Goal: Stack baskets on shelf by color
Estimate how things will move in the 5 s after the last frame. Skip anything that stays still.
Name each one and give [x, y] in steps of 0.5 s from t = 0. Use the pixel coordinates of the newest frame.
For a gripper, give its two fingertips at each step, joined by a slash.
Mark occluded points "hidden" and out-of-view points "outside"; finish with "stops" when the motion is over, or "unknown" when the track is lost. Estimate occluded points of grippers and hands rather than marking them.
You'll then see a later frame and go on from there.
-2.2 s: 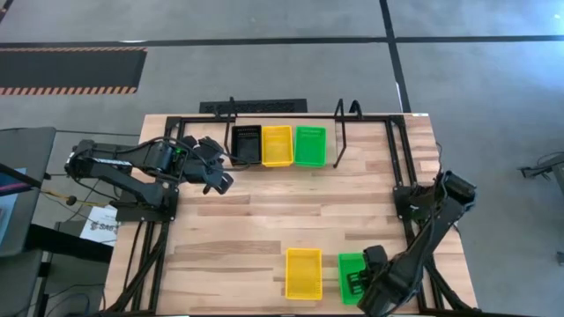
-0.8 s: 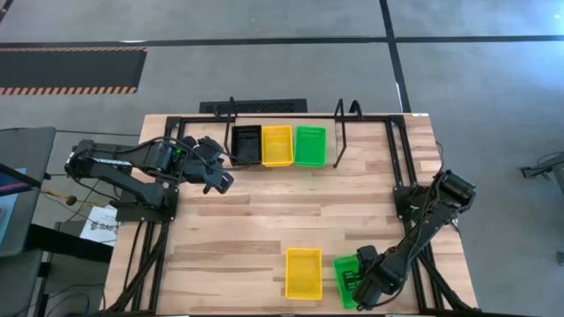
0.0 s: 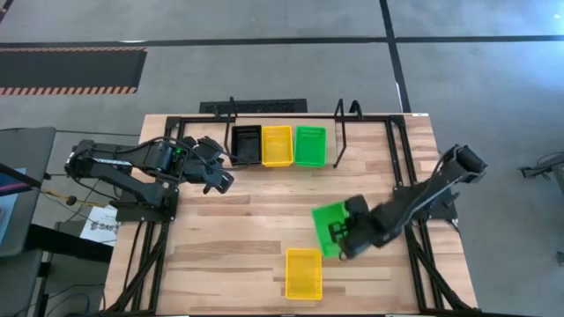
green basket: [333, 229] [310, 173] [308, 139] [306, 140] [309, 140] [312, 140] [312, 141] stops
robot's right gripper: [348, 222]/[348, 222] [319, 166]/[319, 166] [316, 136]/[316, 136] [314, 138]/[315, 138] [326, 140]/[326, 140] [326, 138]/[326, 138] [326, 142]/[326, 142] [322, 138]/[322, 138] [320, 142]/[320, 142] [324, 146]/[324, 146] [324, 145]/[324, 145]

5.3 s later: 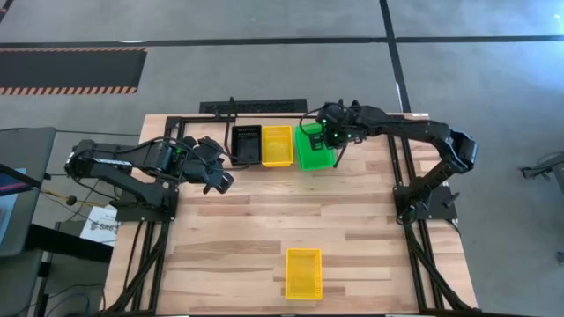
robot's right gripper: [325, 145]/[325, 145] [325, 143]/[326, 143] [322, 143]/[322, 143] [324, 142]/[324, 142] [322, 146]/[322, 146] [321, 129]/[321, 129] [330, 142]/[330, 142] [317, 149]/[317, 149] [330, 150]/[330, 150] [330, 142]/[330, 142] [327, 145]/[331, 143]

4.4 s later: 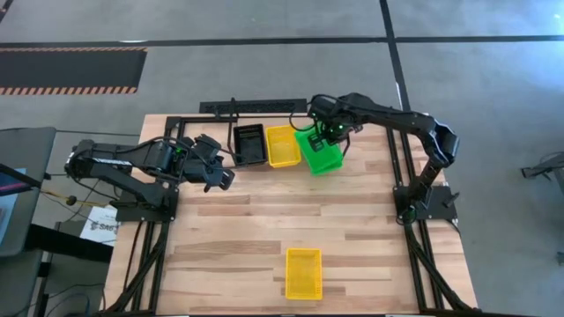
green basket: [319, 148] [318, 149] [315, 146] [315, 148] [317, 153] [316, 147] [315, 145] [312, 159] [313, 174] [314, 179] [316, 178]
green basket: [321, 152] [321, 152] [321, 152] [321, 153] [320, 158] [318, 163] [318, 167] [318, 175] stops
robot's right gripper: [330, 142]/[330, 142] [327, 145]/[331, 143] [323, 138]/[326, 136] [324, 144]/[328, 142] [330, 149]/[330, 149] [328, 143]/[329, 143] [326, 139]/[327, 139] [326, 153]/[326, 153] [328, 172]/[329, 172] [327, 178]/[327, 178] [330, 181]/[330, 181]

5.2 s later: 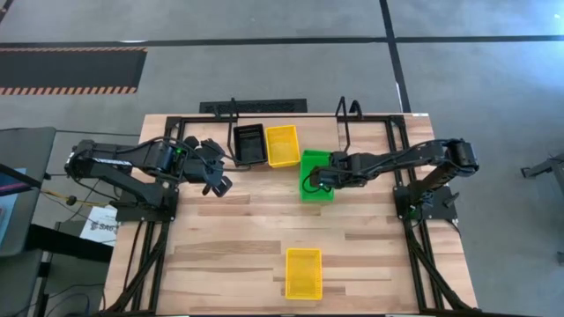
robot's left gripper: [223, 163]/[223, 163] [223, 163]/[223, 163] [223, 163]/[223, 163] [223, 164]/[223, 164] [223, 164]/[223, 164] [223, 164]/[223, 164] [223, 164]/[223, 164] [234, 165]/[234, 165] stops
robot's right gripper: [330, 178]/[330, 178] [329, 173]/[330, 173] [329, 172]/[329, 172] [323, 175]/[326, 175] [320, 174]/[327, 172] [318, 171]/[328, 169] [320, 169]/[330, 167] [328, 184]/[333, 181] [345, 199]/[350, 197] [343, 201]/[349, 198] [336, 196]/[342, 193]

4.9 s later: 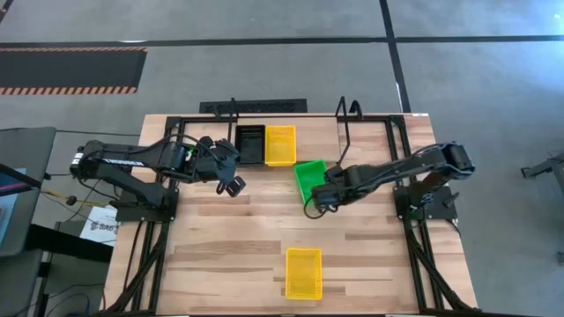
green basket: [314, 182] [314, 182] [314, 182] [313, 181] [312, 187] [311, 188] [311, 167] [312, 141] [306, 134] [301, 130] [296, 127]
green basket: [314, 183] [314, 183] [314, 183] [313, 182] [312, 188] [311, 189] [311, 168] [312, 142] [306, 135] [301, 130] [296, 128]
robot's right gripper: [336, 196]/[342, 193] [330, 189]/[340, 185] [327, 186]/[337, 182] [327, 193]/[337, 189] [329, 196]/[330, 195] [326, 204]/[326, 204] [329, 178]/[330, 178] [328, 151]/[328, 151] [322, 146]/[322, 146] [320, 142]/[321, 142] [295, 141]/[296, 141]

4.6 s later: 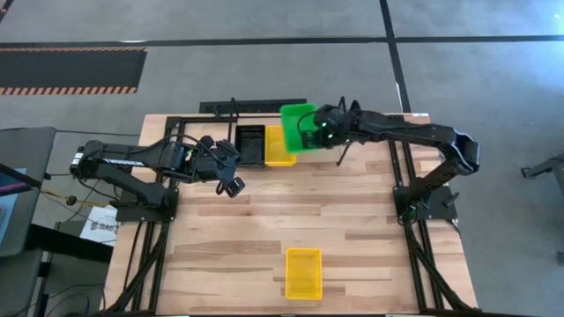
green basket: [300, 129] [295, 127] [296, 129] [306, 136] [301, 135] [302, 140] [315, 153] [316, 157] [316, 151] [314, 142] [312, 142]
green basket: [300, 129] [295, 128] [296, 130] [306, 137] [301, 136] [302, 141] [315, 154] [316, 158] [316, 151] [314, 143] [312, 143]
robot's right gripper: [313, 142]/[313, 142] [301, 142]/[302, 142] [302, 140]/[303, 140] [325, 151]/[326, 151] [317, 148]/[318, 148] [307, 150]/[308, 150] [328, 159]/[329, 159] [337, 173]/[338, 173] [327, 162]/[327, 162] [326, 155]/[327, 155] [323, 152]/[327, 152]

